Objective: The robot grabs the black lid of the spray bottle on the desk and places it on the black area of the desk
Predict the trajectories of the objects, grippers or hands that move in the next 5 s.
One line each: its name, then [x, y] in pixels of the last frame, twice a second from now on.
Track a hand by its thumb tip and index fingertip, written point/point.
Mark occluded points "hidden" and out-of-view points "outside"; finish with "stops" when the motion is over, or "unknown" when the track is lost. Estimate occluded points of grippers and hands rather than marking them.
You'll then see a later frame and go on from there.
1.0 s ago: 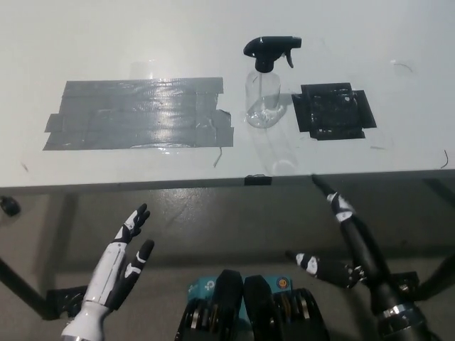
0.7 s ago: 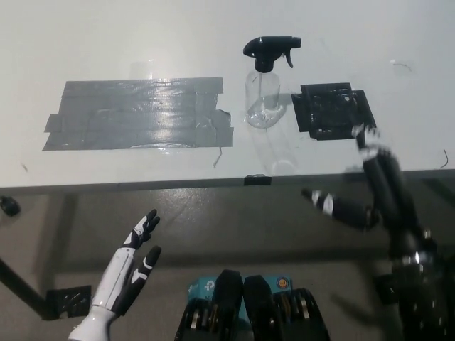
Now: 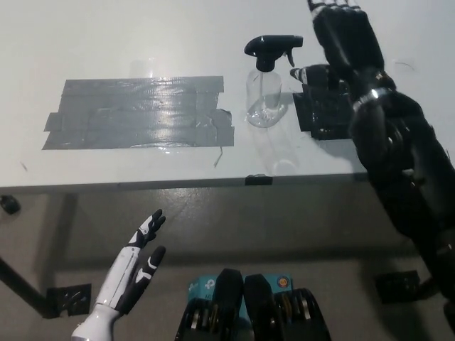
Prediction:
black spray lid with tube: [270, 52] [270, 52] [270, 52] [270, 52] [270, 50] [269, 44] [267, 36] hidden hidden [390, 82] [372, 86]
left robot hand: [161, 248]/[160, 211] [169, 247]/[166, 207] [172, 244]/[168, 205] [172, 243]/[168, 203] [173, 240]/[169, 200] [174, 236]/[170, 196] [174, 235]/[171, 195] [174, 235]/[171, 195] [174, 235]/[171, 195] [175, 234]/[171, 195] [185, 236]/[171, 192]
right robot hand: [292, 72]/[307, 0] [294, 75]/[288, 0] [285, 87]/[275, 8] [277, 82]/[263, 4] [280, 61]/[267, 24] [279, 50]/[268, 24] [285, 25]/[275, 11] [296, 0]/[286, 0] outside [385, 102]/[387, 67] [367, 115]/[389, 67]

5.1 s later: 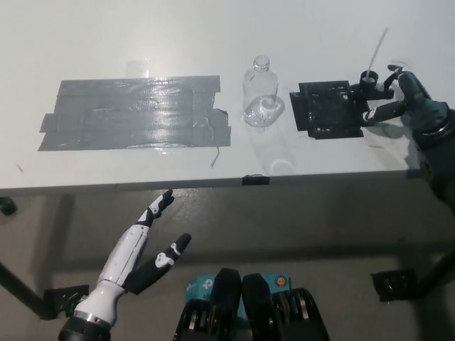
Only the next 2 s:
black spray lid with tube: [370, 87] [370, 85] [362, 78] [362, 77] [357, 78]
left robot hand: [187, 236]/[171, 191] [178, 227]/[170, 185] [179, 228]/[170, 185] [186, 217]/[172, 175] [176, 251]/[167, 213]
right robot hand: [365, 117]/[390, 67] [341, 73]/[372, 12] [328, 52]/[363, 1] [310, 137]/[347, 39] [307, 264]/[332, 182]

